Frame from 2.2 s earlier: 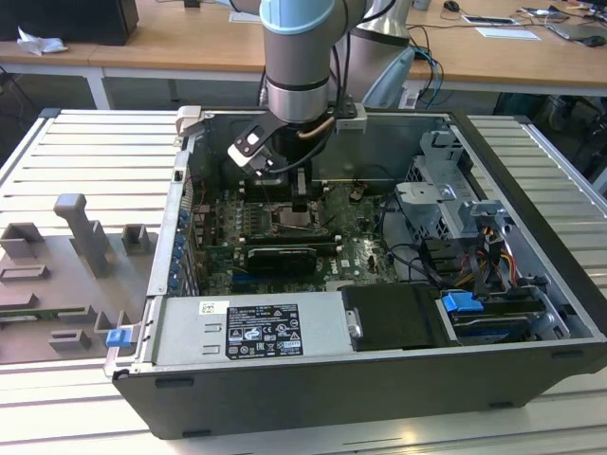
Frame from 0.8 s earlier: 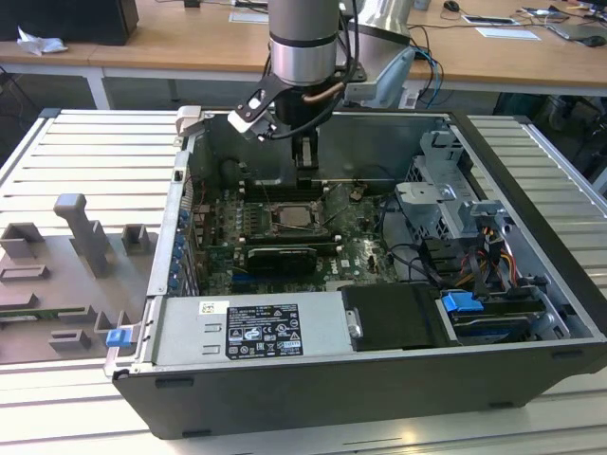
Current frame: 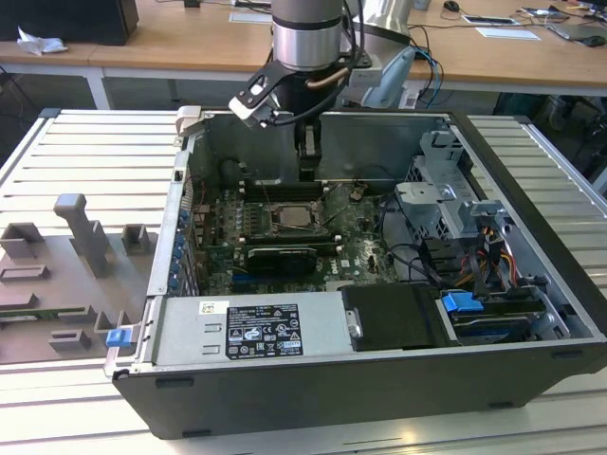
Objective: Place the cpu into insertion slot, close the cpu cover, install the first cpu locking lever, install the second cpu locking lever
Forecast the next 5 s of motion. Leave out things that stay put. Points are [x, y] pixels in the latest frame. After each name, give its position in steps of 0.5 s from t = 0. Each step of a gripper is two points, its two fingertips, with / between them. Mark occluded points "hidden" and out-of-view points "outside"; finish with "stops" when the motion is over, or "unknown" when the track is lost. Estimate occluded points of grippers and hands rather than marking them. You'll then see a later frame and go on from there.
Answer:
gripper: [306, 182]/[306, 182] [308, 178]/[308, 177] [308, 171]/[308, 171] [311, 167]/[311, 167] [319, 168]/[319, 168] [319, 176]/[319, 175] [321, 177]/[321, 177] [324, 177]/[324, 177] stops

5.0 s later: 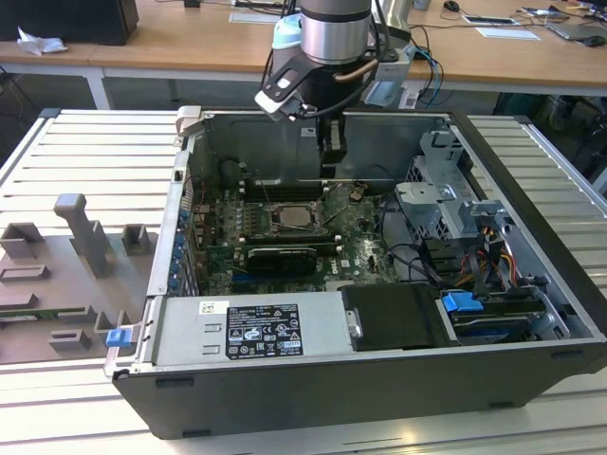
gripper: [327, 178]/[327, 178] [329, 178]/[329, 178] [334, 181]/[334, 181] [334, 184]/[334, 183] [335, 185]/[335, 185] [338, 186]/[338, 186] [340, 186]/[340, 186] [342, 187]/[342, 187] [349, 188]/[348, 188] stops

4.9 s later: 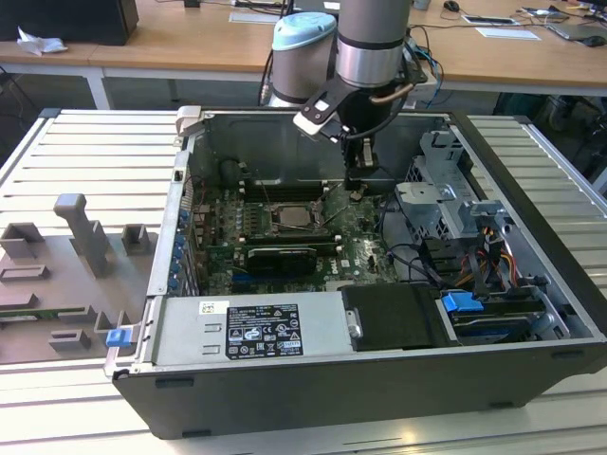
metal CPU socket cover: [331, 204] [331, 204] [331, 204] [331, 204] [331, 204] [329, 203] [327, 202] [324, 201] [321, 200] [317, 199] [301, 206]
gripper: [352, 190]/[352, 190] [354, 191]/[354, 190] [356, 191]/[356, 191] [357, 193]/[357, 193] [356, 199]/[356, 199] [352, 199]/[352, 199] [345, 199]/[345, 199] [340, 200]/[340, 199] [336, 200]/[336, 200] [330, 200]/[330, 200] [326, 201]/[326, 200]

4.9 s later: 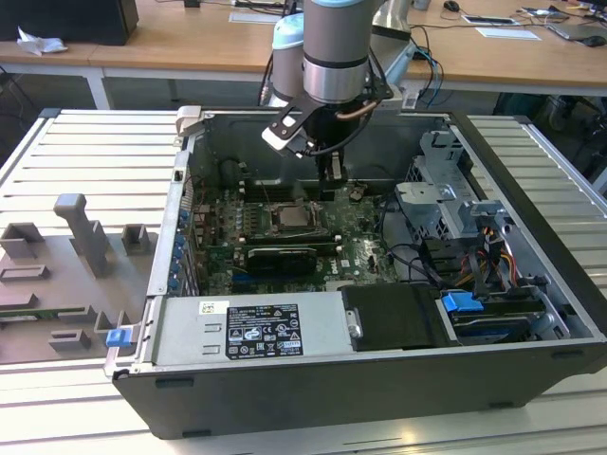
metal CPU socket cover: [303, 202] [295, 217] stops
gripper: [327, 201]/[326, 200] [322, 201]/[322, 201] [314, 206]/[313, 205] [308, 206]/[308, 206] [305, 206]/[305, 206] stops

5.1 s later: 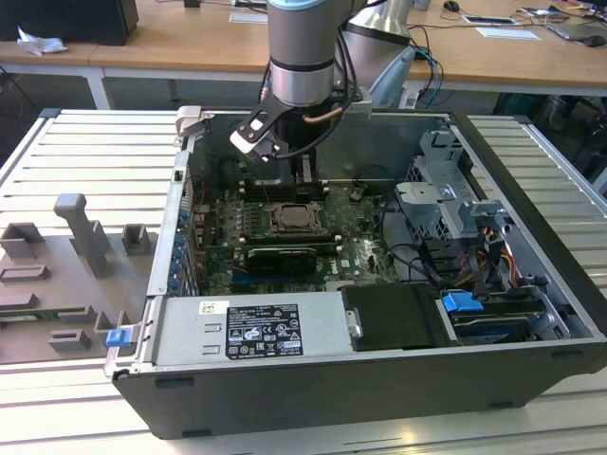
gripper: [302, 203]/[302, 203] [302, 200]/[302, 200] [302, 199]/[302, 198] [302, 198]/[302, 198] [302, 198]/[302, 197] [302, 197]/[302, 197] [303, 194]/[303, 194] [303, 191]/[303, 191] [303, 188]/[303, 187] [304, 180]/[304, 180] [304, 177]/[304, 177]

